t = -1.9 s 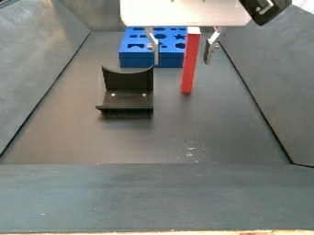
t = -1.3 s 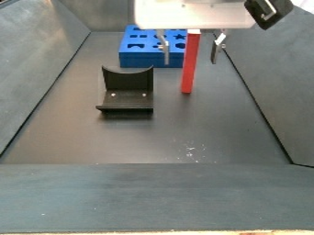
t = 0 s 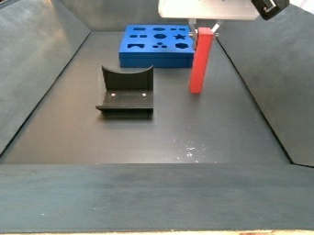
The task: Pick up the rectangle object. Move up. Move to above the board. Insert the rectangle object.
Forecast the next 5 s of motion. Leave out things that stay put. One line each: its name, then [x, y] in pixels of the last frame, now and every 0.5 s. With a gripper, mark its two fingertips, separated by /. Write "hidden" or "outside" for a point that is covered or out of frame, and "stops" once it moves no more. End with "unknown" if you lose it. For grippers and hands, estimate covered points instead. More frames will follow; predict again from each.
red rectangular peg: [201, 60] [200, 61] [200, 61] [199, 61] [199, 61] [198, 61] [198, 62] [197, 62] [192, 53] [187, 31] [184, 17]
gripper: [193, 48]/[208, 48] [191, 47]/[206, 47] [189, 50]/[205, 50] [189, 50]/[205, 50] [189, 49]/[205, 50] [189, 49]/[205, 50] [189, 49]/[205, 50] [189, 49]/[205, 50] [184, 40]/[199, 40] [178, 11]/[195, 11] outside

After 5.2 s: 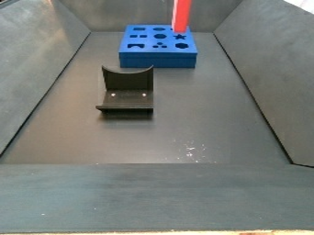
red rectangular peg: [182, 12] [180, 4] hidden hidden hidden hidden [146, 2] [140, 4] [137, 7] [136, 8] [135, 9]

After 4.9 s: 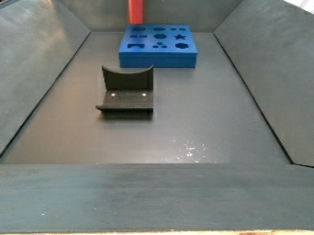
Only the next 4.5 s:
red rectangular peg: [135, 9] [135, 9] [135, 10] [135, 10] [136, 11] [137, 12] [140, 12] [143, 13] stops
gripper: outside outside outside outside outside outside outside outside [153, 1]/[152, 2] [151, 2]/[150, 2]

